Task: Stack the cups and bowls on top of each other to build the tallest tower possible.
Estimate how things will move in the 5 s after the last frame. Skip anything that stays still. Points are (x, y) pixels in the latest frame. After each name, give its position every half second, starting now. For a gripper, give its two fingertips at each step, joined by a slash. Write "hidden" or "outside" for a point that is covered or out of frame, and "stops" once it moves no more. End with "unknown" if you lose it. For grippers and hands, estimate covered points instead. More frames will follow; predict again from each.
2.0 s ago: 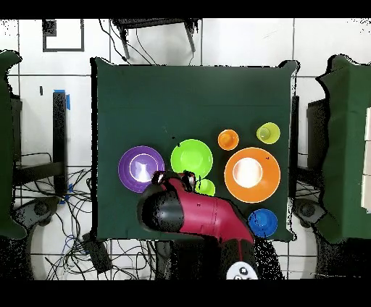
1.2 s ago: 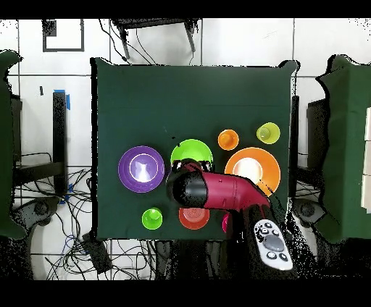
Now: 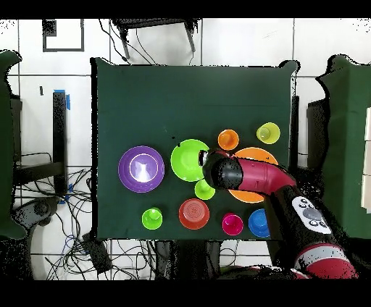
gripper: (209, 153)/(220, 154) (213, 154)/(224, 154) (216, 152)/(227, 153) (235, 159)/(246, 160) (245, 166)/(256, 167) (241, 166)/(251, 167) (237, 165)/(248, 166) (232, 168)/(243, 168) (225, 169)/(236, 169) stops

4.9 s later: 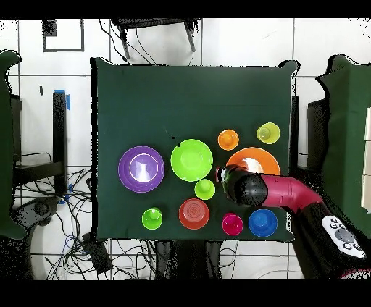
gripper: (223, 169)/(234, 169) (221, 172)/(232, 172) (220, 174)/(230, 174) (220, 176)/(231, 176) (226, 175)/(228, 175) (228, 174)/(229, 174) (228, 174)/(229, 174) (223, 175)/(234, 175) (223, 175)/(234, 175) (224, 175)/(234, 175) (227, 172)/(238, 172)

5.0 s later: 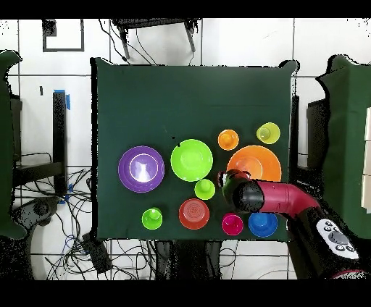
gripper: (227, 172)/(238, 172) (228, 171)/(239, 171) (226, 173)/(237, 172) (224, 173)/(235, 173) (231, 172)/(231, 172) (228, 172)/(229, 172) (223, 172)/(234, 171) (222, 173)/(233, 172) (219, 176)/(230, 175) (222, 176)/(225, 176) (224, 176)/(224, 176)

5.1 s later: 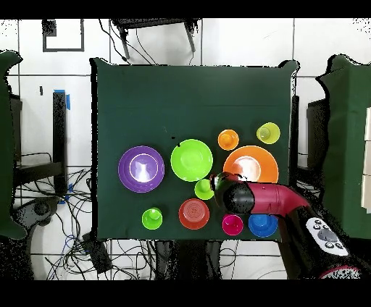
large orange bowl: (251, 173) (252, 173) (253, 173) (252, 172) (250, 170) (252, 169) (250, 167) (243, 164) (226, 159) (194, 141) (153, 121)
gripper: (224, 176)/(224, 176) (224, 176)/(224, 176) (228, 176)/(228, 176) (233, 174)/(233, 174) (235, 172)/(235, 172) (238, 170)/(238, 170) (238, 168)/(238, 168) (234, 165)/(234, 165) (218, 163)/(218, 163) (191, 149)/(191, 149) (144, 127)/(144, 127)

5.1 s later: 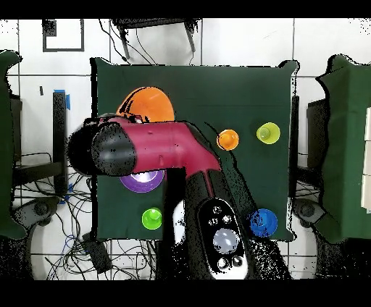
large orange bowl: (145, 116) (128, 106) (131, 99) (132, 97) (127, 97) (122, 98) (122, 96) (124, 92) (126, 92) (134, 93) (139, 101)
gripper: (123, 119)/(123, 119) (99, 103)/(99, 103) (113, 91)/(113, 91) (120, 92)/(120, 92) (112, 87)/(112, 87) (107, 89)/(107, 89) (109, 83)/(109, 83) (116, 73)/(116, 73) (125, 75)/(125, 75) (131, 82)/(131, 82) (136, 90)/(136, 90)

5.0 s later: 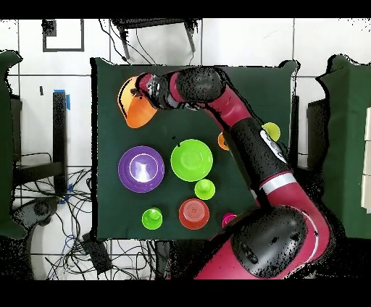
large orange bowl: (139, 101) (133, 106) (116, 110) (99, 103) (101, 90) (108, 80) (114, 75) (119, 73) (122, 80) (123, 86) (123, 89)
gripper: (136, 90)/(136, 90) (126, 100)/(126, 100) (105, 104)/(105, 104) (89, 94)/(89, 94) (91, 75)/(91, 75) (98, 67)/(98, 67) (105, 61)/(105, 61) (113, 61)/(113, 61) (117, 69)/(117, 69) (117, 77)/(117, 77) (118, 78)/(118, 78)

